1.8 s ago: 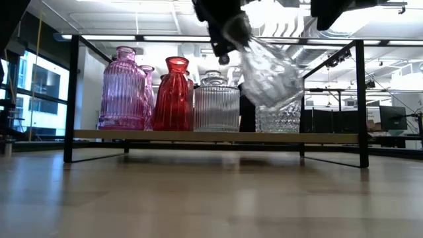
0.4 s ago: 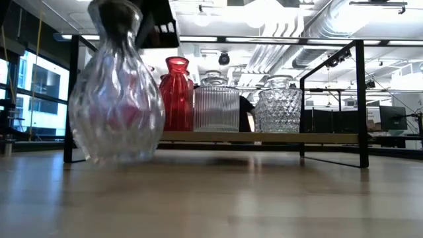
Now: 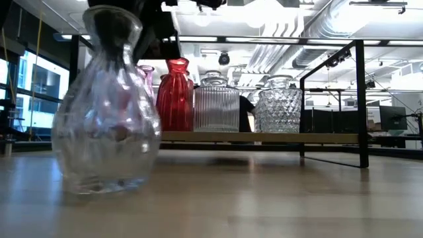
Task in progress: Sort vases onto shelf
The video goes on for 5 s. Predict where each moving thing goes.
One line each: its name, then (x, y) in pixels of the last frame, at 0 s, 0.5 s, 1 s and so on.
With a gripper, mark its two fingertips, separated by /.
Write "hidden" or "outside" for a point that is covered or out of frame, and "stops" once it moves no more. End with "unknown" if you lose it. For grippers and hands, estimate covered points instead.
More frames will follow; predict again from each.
clear wavy-ribbed glass vase: (107, 106) (168, 109) (168, 109) (168, 109) (168, 109) (168, 109) (167, 109) (171, 108) (169, 109) (161, 112) (262, 100)
robot's left gripper: (121, 76)/(115, 69) (185, 46)/(180, 25) outside outside outside outside outside outside stops
robot's right gripper: outside outside outside outside outside/(203, 4) (200, 17)/(209, 39) (192, 29)/(201, 48) (184, 46)/(194, 63) (186, 67)/(196, 82) (201, 85)/(202, 87) (298, 61)/(298, 61)

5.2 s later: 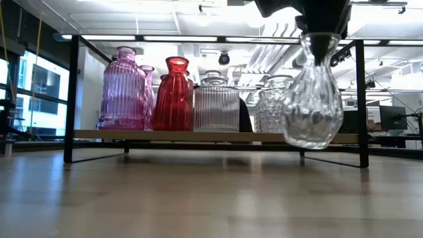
clear wavy-ribbed glass vase: (314, 95) (302, 99) (299, 93) (297, 84) (296, 89) (298, 95) (296, 95) (295, 95) stops
robot's right gripper: (318, 64)/(318, 64) (303, 73)/(303, 73) (303, 67)/(303, 68) (299, 61)/(299, 61) (298, 64)/(299, 64) (298, 71)/(299, 71) (296, 71)/(297, 73) (294, 71)/(296, 73) (292, 69)/(294, 72) stops

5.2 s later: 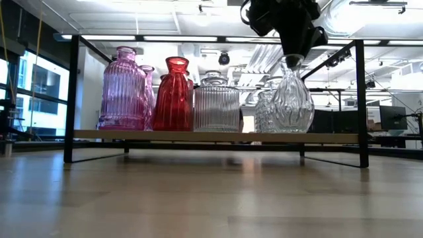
clear wavy-ribbed glass vase: (292, 97) (291, 97) (295, 97) (299, 97) (303, 97) stops
robot's right gripper: (290, 68)/(293, 70) (292, 69)/(293, 70) (292, 68)/(292, 69) (289, 61)/(290, 62) (302, 63)/(303, 64) (300, 62)/(303, 65) (298, 62)/(302, 65) (300, 65)/(304, 68) (296, 54)/(300, 58) (291, 55)/(296, 59) (294, 63)/(298, 67)

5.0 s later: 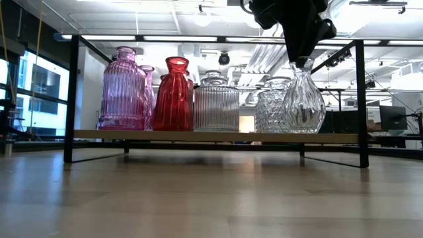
clear wavy-ribbed glass vase: (304, 97) (299, 97) (293, 98) (285, 97) (285, 98) (280, 97) (276, 97) (276, 97) (278, 97) (282, 98) (284, 93)
robot's right gripper: (294, 63)/(298, 67) (291, 65)/(292, 66) (284, 64)/(284, 64) (278, 62)/(279, 63) (283, 63)/(284, 63) (279, 62)/(279, 62) (276, 61)/(277, 61) (273, 59)/(276, 63) (278, 61)/(278, 61) (292, 62)/(292, 62) (297, 62)/(297, 62)

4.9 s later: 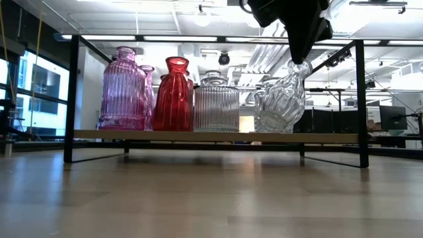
clear wavy-ribbed glass vase: (284, 99) (286, 72) (290, 90) (292, 98) (286, 97) (282, 95) (306, 94) (310, 92) (291, 88) (288, 92) (287, 94)
robot's right gripper: (297, 64)/(297, 64) (292, 36)/(292, 36) (296, 60)/(296, 60) (296, 61)/(296, 61) (294, 62)/(294, 62) (285, 58)/(285, 58) (304, 44)/(304, 44) (317, 53)/(317, 53) (292, 51)/(292, 51) (288, 55)/(288, 55) (285, 60)/(285, 60)

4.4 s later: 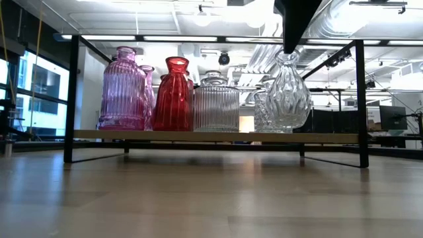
robot's left gripper: outside outside outside outside outside outside outside outside outside (143, 30)/(142, 21) (146, 13)/(144, 3)
robot's right gripper: (288, 53)/(288, 53) (286, 59)/(286, 59) (288, 60)/(288, 60) (286, 59)/(286, 59) (286, 58)/(285, 59) (272, 33)/(272, 35) outside outside outside outside outside

